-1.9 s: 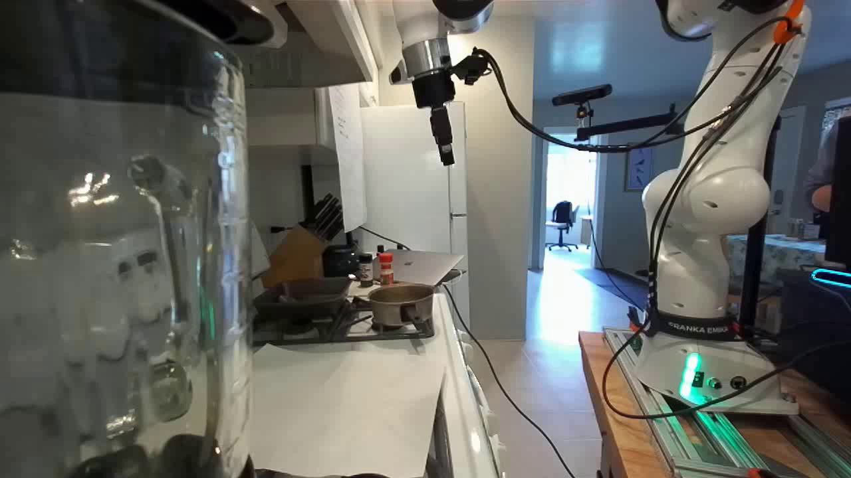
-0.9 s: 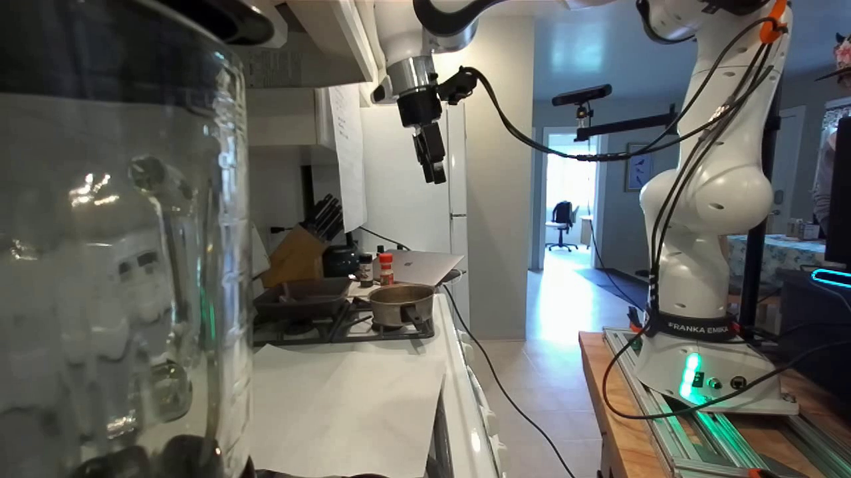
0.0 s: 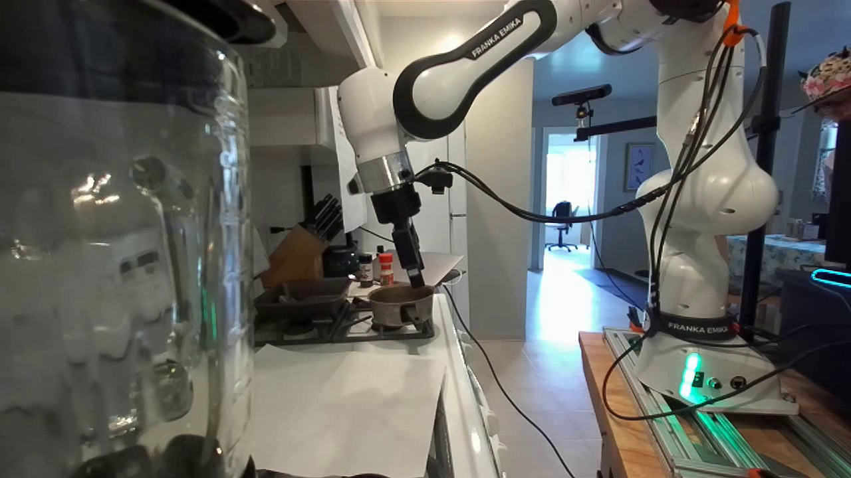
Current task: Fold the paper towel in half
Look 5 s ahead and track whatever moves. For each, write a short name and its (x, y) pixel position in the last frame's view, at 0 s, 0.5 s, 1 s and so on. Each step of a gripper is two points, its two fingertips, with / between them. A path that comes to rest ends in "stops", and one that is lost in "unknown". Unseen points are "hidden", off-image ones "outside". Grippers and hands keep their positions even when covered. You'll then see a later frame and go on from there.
gripper: (418, 268)/(417, 285) (422, 282)/(424, 299) (390, 298)/(395, 318) (389, 318)/(413, 336) (384, 328)/(417, 344) (405, 344)/(448, 356) (408, 350)/(455, 363) (413, 360)/(462, 371) (396, 365)/(444, 382) (395, 375)/(435, 390) (393, 378)/(418, 389)

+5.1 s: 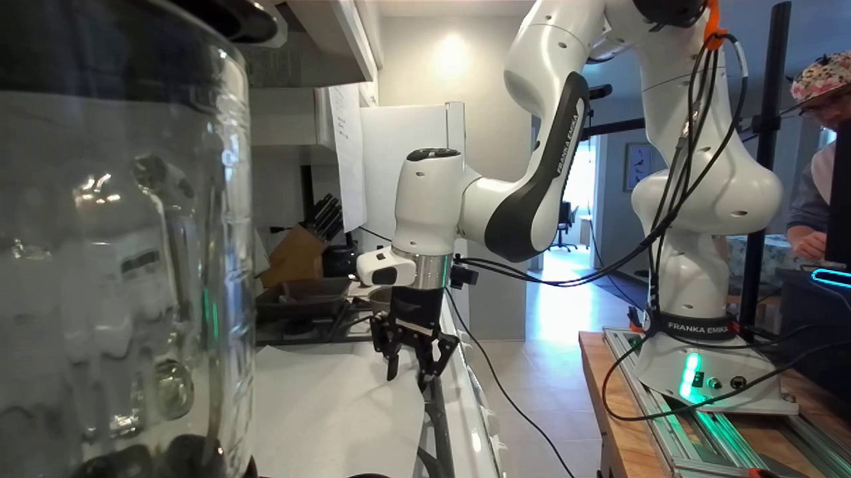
white paper towel: (324, 409) (334, 398) (340, 387) (332, 377) (330, 379) (317, 366) (311, 370) (307, 371) stops
gripper: (391, 377)/(419, 389) (414, 370)/(421, 372) (432, 323)/(433, 323) (434, 329)/(434, 329) (393, 352)/(394, 352) (365, 333)/(365, 332) (348, 351)/(348, 351) (343, 350)/(343, 350) (345, 344)/(344, 346) (320, 319)/(316, 330) (299, 314)/(292, 329)

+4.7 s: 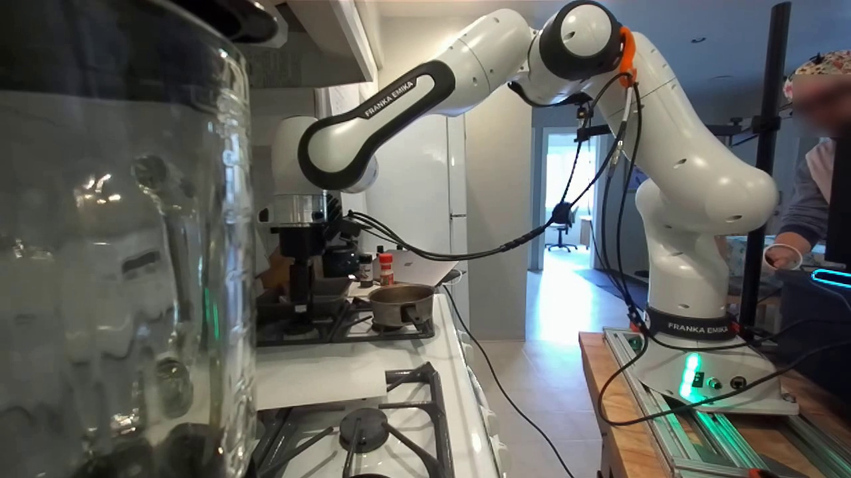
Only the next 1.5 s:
gripper: (308, 311)/(303, 324) (302, 308)/(291, 324) (337, 269)/(324, 285) (394, 242)/(385, 258)

